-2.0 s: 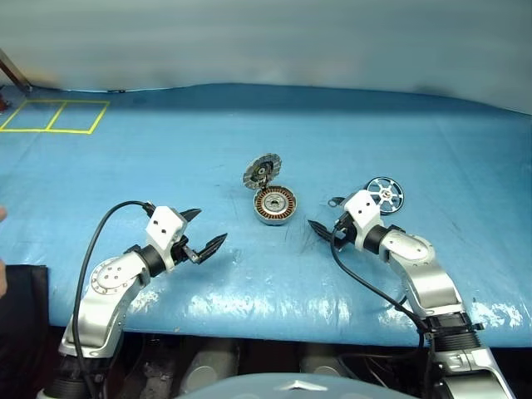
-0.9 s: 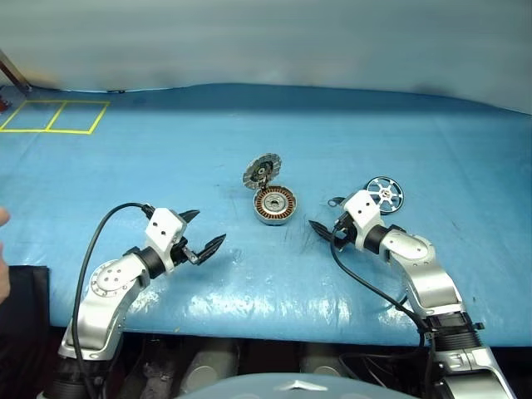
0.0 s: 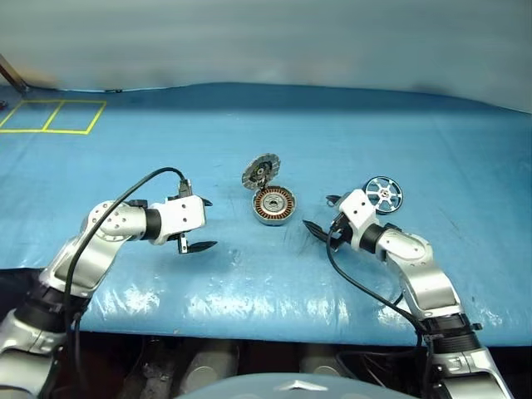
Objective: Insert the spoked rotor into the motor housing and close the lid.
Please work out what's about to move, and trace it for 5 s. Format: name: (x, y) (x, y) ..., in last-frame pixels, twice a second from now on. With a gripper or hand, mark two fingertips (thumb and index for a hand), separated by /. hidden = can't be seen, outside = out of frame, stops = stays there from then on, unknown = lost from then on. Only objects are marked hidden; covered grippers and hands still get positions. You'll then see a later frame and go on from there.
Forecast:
motor housing with copper coils: (274, 205) (274, 205) (274, 205) (274, 205) (274, 205) (269, 209) (268, 247) (282, 242) (273, 251) (263, 260) (263, 260)
round metal lid: (262, 171) (262, 171) (262, 171) (262, 171) (262, 171) (260, 175) (265, 205) (273, 206) (269, 212) (267, 219) (267, 219)
left gripper: (213, 204)/(218, 243) (247, 202)/(230, 232) (272, 195)/(239, 227) (281, 193)/(246, 225) (287, 197)/(250, 230) (283, 199)/(256, 225) (284, 234)/(254, 263) (286, 233)/(249, 268) (268, 243)/(242, 283) (252, 254)/(239, 299) (249, 254)/(258, 298)
right gripper: (326, 197)/(302, 220) (327, 198)/(303, 223) (326, 200)/(305, 227) (325, 202)/(304, 229) (324, 204)/(303, 230) (327, 204)/(305, 230) (334, 200)/(312, 227) (333, 198)/(311, 224) (331, 199)/(310, 217) (328, 202)/(311, 210) (332, 198)/(322, 204)
hand on the left: outside outside outside outside outside outside outside outside outside (3, 166)/(45, 200) (32, 178)/(62, 210)

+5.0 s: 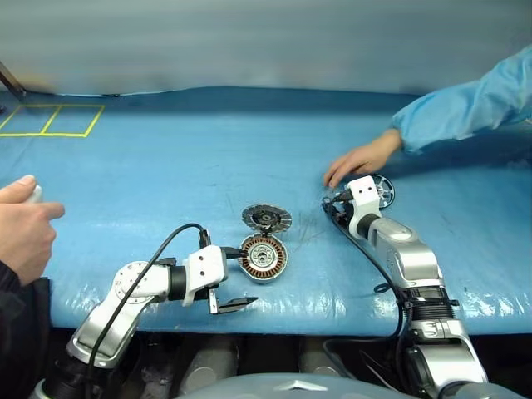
small metal ring: (327, 200) (318, 186) (307, 213) (306, 228) (306, 228) (306, 228) (306, 228) (306, 228) (306, 228) (304, 229) (308, 239)
left gripper: (249, 254)/(258, 298) (244, 249)/(258, 291) (231, 228)/(252, 265) (220, 225)/(244, 257) (216, 226)/(239, 256) (212, 228)/(237, 257) (209, 235)/(234, 263) (209, 234)/(234, 263) (208, 231)/(234, 262) (206, 226)/(233, 255) (210, 227)/(233, 260)
right gripper: (332, 198)/(322, 204) (330, 197)/(322, 203) (329, 200)/(320, 205) (321, 208)/(311, 214) (306, 220)/(297, 226) (298, 224)/(288, 233) (296, 227)/(285, 237) (302, 223)/(291, 234) (309, 220)/(298, 229) (305, 224)/(301, 229) (309, 234)/(303, 243)
hand on the left: (32, 178)/(62, 210) (21, 179)/(55, 211) (5, 185)/(41, 214) outside outside outside outside (3, 223)/(11, 246) (0, 223)/(24, 236) (0, 233)/(12, 249) outside
hand on the right: (356, 172)/(331, 186) (328, 184)/(309, 181) (306, 200)/(292, 199) outside outside outside outside outside outside outside outside

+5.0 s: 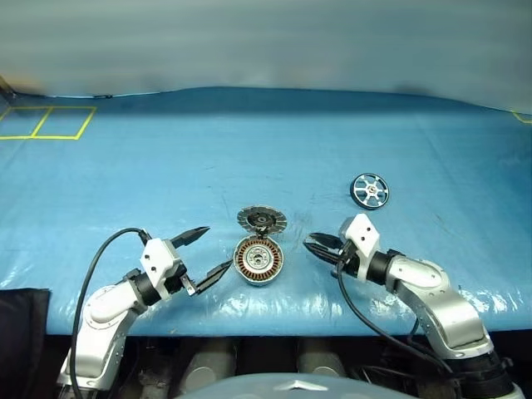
small metal ring: (308, 239) (265, 243) (259, 252) (256, 257) stops
left gripper: (210, 227)/(233, 260) (211, 233)/(233, 268) (211, 234)/(232, 269) (211, 235)/(232, 270) (210, 236)/(231, 271) stops
right gripper: (309, 234)/(303, 243) (267, 237)/(263, 247) (261, 246)/(257, 255) (256, 251)/(253, 260) (255, 251)/(253, 261) (255, 251)/(253, 262) (255, 251)/(253, 263) (255, 251)/(252, 263) (252, 252)/(249, 263) stops

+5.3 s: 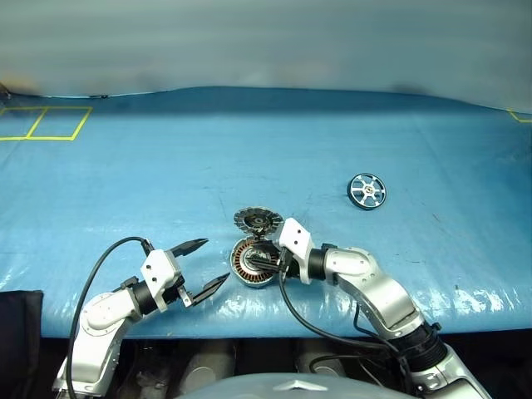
spoked rotor: (367, 191) (367, 191) (367, 191) (367, 191) (367, 191) (367, 191) (363, 193) (358, 195) (349, 199) (333, 225) (321, 242)
right gripper: (252, 246)/(247, 260) (253, 251)/(251, 255) (254, 251)/(253, 254) (258, 249)/(257, 253) (260, 249)/(258, 253) (348, 209)/(334, 220) (354, 198)/(342, 209) (360, 187)/(350, 198) (352, 196)/(346, 203) (339, 223)/(337, 230) (328, 240)/(327, 248)

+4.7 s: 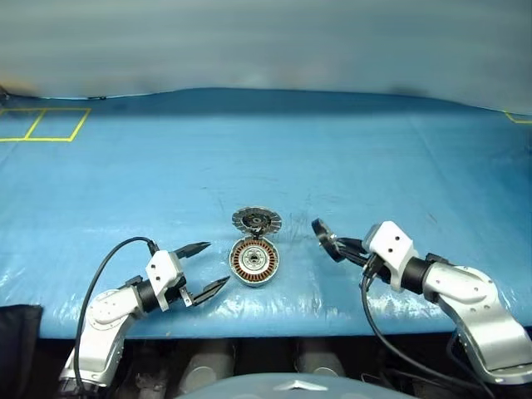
spoked rotor: (327, 240) (322, 240) (323, 237) (321, 236) (323, 237) (325, 239) (326, 239) (327, 239) (307, 245) (287, 252) (272, 256)
right gripper: (334, 239)/(332, 246) (329, 238)/(327, 247) (331, 235)/(325, 245) (330, 222)/(319, 244) (338, 228)/(328, 244) (335, 239)/(330, 243) (335, 239)/(329, 244) (339, 241)/(334, 249) (320, 247)/(316, 254) (301, 254)/(298, 260) (286, 255)/(284, 262)

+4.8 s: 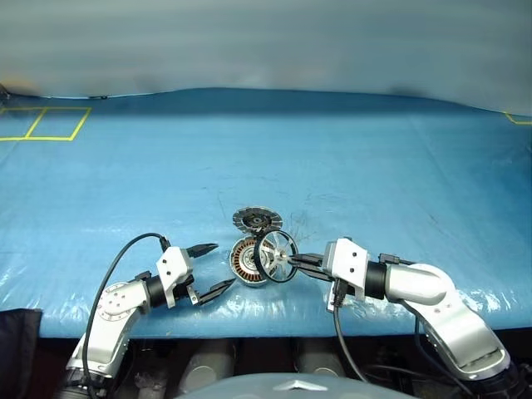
round metal lid: (257, 221) (257, 221) (257, 221) (257, 221) (257, 221) (257, 221) (256, 221) (255, 221) (255, 221) (251, 234) (249, 260)
spoked rotor: (276, 256) (267, 255) (259, 254) (259, 255) (257, 256) (254, 259) (253, 259) (253, 259) (253, 259) (252, 261) hidden
left gripper: (219, 244)/(236, 278) (218, 245)/(236, 279) (217, 246)/(234, 280) (215, 249)/(232, 282) (215, 249)/(232, 282) (215, 249)/(233, 282) (214, 249)/(233, 281) (214, 249)/(233, 280) (215, 247)/(234, 279) (206, 249)/(225, 279) (193, 260)/(210, 294)
right gripper: (289, 256)/(288, 262) (281, 255)/(279, 261) (273, 253)/(272, 260) (271, 252)/(271, 260) (271, 249)/(270, 264) (269, 248)/(267, 264) (264, 249)/(263, 259) (259, 249)/(258, 254) (297, 221)/(295, 224) (248, 218)/(246, 222) (244, 256)/(244, 260)

